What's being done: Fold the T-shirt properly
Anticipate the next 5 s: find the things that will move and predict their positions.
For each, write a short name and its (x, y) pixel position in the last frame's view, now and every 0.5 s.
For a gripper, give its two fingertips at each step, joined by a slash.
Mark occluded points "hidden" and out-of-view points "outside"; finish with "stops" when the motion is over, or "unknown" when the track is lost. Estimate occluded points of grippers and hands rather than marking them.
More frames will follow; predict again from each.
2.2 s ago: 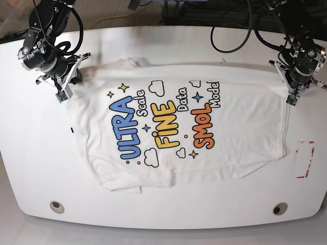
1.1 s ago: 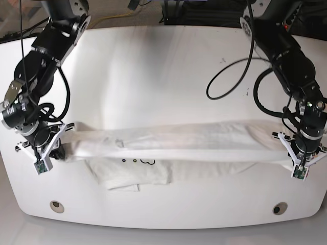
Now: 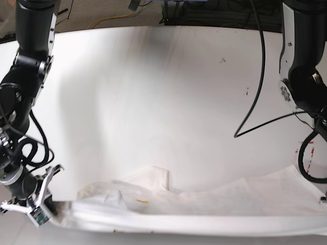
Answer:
white printed T-shirt: (197, 209) (185, 158) (181, 127) (180, 111) (181, 125) (182, 127) (182, 127) (182, 128) (182, 120) (183, 107) (184, 94)
robot's left gripper: outside (316, 154)/(316, 154) (300, 88)/(300, 88) (301, 80)/(301, 80) (299, 98)/(299, 98) (289, 107)/(289, 107) (297, 113)/(279, 107) (295, 99)/(277, 91) (278, 98)/(277, 98) (285, 74)/(284, 74) (306, 56)/(292, 51)
robot's right gripper: (49, 218)/(48, 219) (65, 132)/(64, 133) (76, 80)/(75, 80) (79, 68)/(78, 68) (78, 102)/(77, 102) (83, 121)/(81, 121) (74, 119)/(55, 120) (81, 98)/(63, 99) (75, 104)/(73, 104) (71, 85)/(69, 85) (71, 66)/(65, 68)

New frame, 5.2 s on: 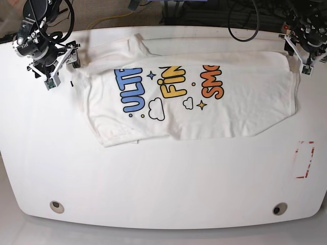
robot's left gripper: (311, 61)/(294, 56) (310, 74)/(293, 69) (306, 66)/(292, 59) (278, 71)/(269, 64) (290, 94)/(281, 87) (289, 81)/(278, 74) (299, 78)/(280, 70) (289, 76)/(284, 74) (293, 75)/(293, 74) (302, 96)/(301, 96) (313, 97)/(293, 93)
robot's right gripper: (76, 67)/(57, 73) (73, 75)/(55, 81) (76, 78)/(57, 84) (76, 78)/(58, 83) (76, 77)/(58, 83) (79, 77)/(61, 83) (79, 77)/(61, 83) (79, 77)/(61, 83) (79, 78)/(60, 83) (79, 80)/(60, 85) (77, 88)/(58, 93)

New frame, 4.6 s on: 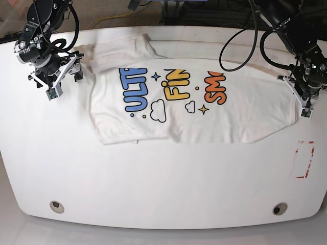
white printed T-shirt: (189, 91) (189, 91) (189, 91) (189, 91) (189, 91) (189, 91) (189, 92) (189, 92) (188, 91) (187, 86) (185, 81)
robot's left gripper: (301, 97)/(301, 97) (315, 97)/(295, 94) (310, 88)/(291, 84) (312, 84)/(292, 80) (323, 103)/(301, 100) (311, 134)/(287, 138) (296, 132)/(273, 136) (281, 136)/(280, 136) (284, 139)/(283, 139) (282, 121)/(281, 121) (287, 103)/(272, 96)
robot's right gripper: (79, 80)/(60, 85) (76, 93)/(57, 98) (81, 127)/(64, 129) (104, 145)/(89, 145) (115, 140)/(102, 141) (110, 139)/(109, 139) (110, 138)/(108, 138) (109, 138)/(108, 138) (91, 148)/(90, 148) (77, 115)/(75, 116) (88, 87)/(75, 92)

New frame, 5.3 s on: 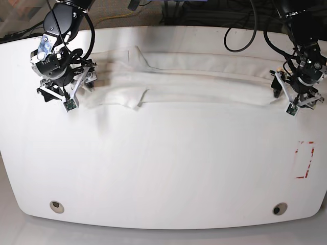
white printed T-shirt: (184, 79) (184, 79) (185, 82) (182, 87) (179, 89) (179, 89) (180, 88) (180, 88) (181, 87) (181, 84) (176, 83)
robot's left gripper: (295, 111)/(277, 102) (283, 111)/(265, 102) (292, 93)/(276, 88) (302, 109)/(283, 105) (306, 95)/(285, 94) (300, 100)/(280, 101) (304, 106)/(285, 110) (296, 97)/(281, 107) (294, 102)/(281, 109) (286, 95)/(284, 95) (263, 101)/(260, 100)
robot's right gripper: (88, 88)/(64, 96) (109, 101)/(90, 108) (102, 95)/(93, 97) (95, 106)/(85, 109) (95, 104)/(86, 107) (98, 101)/(88, 104) (99, 100)/(89, 103) (99, 100)/(89, 103) (100, 99)/(91, 101) stops

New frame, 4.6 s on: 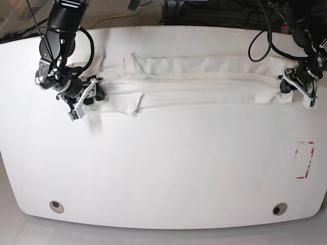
white printed T-shirt: (181, 83) (174, 83) (166, 84) (163, 85) (160, 85) (158, 86) (158, 86) (157, 85) (162, 86) (160, 86) (148, 95)
robot's left gripper: (286, 97)/(284, 97) (250, 104)/(247, 103) (208, 111)/(206, 110) (188, 107)/(186, 106) (184, 109)/(172, 104) (169, 121)/(155, 108) (225, 109)/(213, 103) (228, 95)/(219, 92) (234, 96)/(226, 92) (225, 95)/(217, 90) (200, 98)/(191, 93)
robot's right gripper: (101, 99)/(92, 101) (101, 99)/(92, 101) (101, 99)/(92, 101) (107, 100)/(98, 102) (109, 100)/(99, 102) (109, 102)/(99, 104) (87, 118)/(64, 120) (77, 99)/(56, 93) (106, 95)/(86, 91) (93, 96)/(90, 96) (91, 107)/(88, 108)

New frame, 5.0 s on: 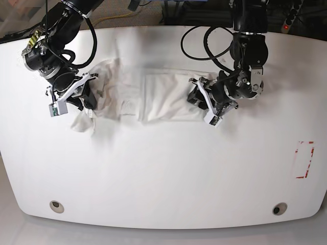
white printed T-shirt: (148, 95) (154, 99) (158, 100) (153, 99) (154, 96) (157, 96) (159, 95) (160, 95) (170, 97) (174, 100) (173, 101)
robot's left gripper: (200, 98)/(191, 93) (188, 100)/(179, 96) (187, 100)/(179, 96) (183, 98)/(175, 96) (216, 97)/(208, 93) (241, 104)/(232, 100) (211, 107)/(203, 98) (174, 102)/(167, 92) (208, 105)/(200, 98) (231, 116)/(223, 107) (183, 105)/(176, 95)
robot's right gripper: (91, 107)/(88, 108) (132, 116)/(129, 117) (154, 110)/(151, 111) (176, 105)/(159, 116) (169, 102)/(150, 114) (195, 73)/(180, 86) (181, 92)/(165, 107) (143, 118)/(137, 120) (145, 114)/(139, 117) (140, 123)/(134, 126) (136, 121)/(130, 124)

